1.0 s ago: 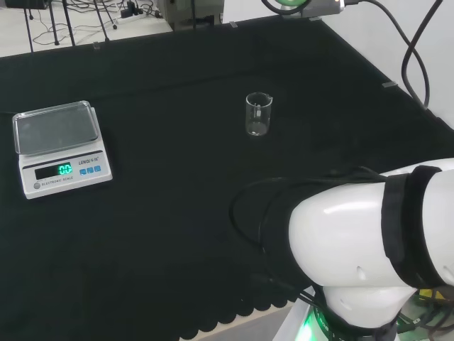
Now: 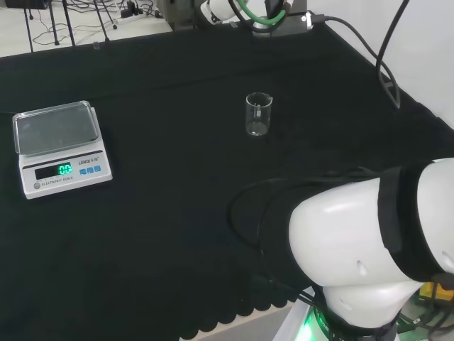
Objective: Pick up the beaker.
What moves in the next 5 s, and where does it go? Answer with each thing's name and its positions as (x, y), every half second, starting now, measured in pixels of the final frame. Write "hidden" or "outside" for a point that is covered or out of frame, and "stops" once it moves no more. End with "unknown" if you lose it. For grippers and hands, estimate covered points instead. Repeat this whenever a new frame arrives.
robot's hand: outside (217, 3) (231, 26) (249, 28) (243, 47) (242, 66) (247, 77) (244, 85) (252, 88) (253, 96) (252, 100)

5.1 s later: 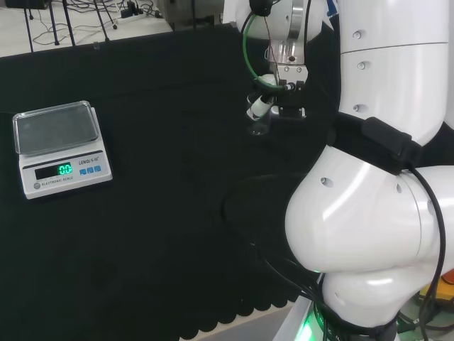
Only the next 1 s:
robot's hand: (252, 100) (251, 113) (250, 111)

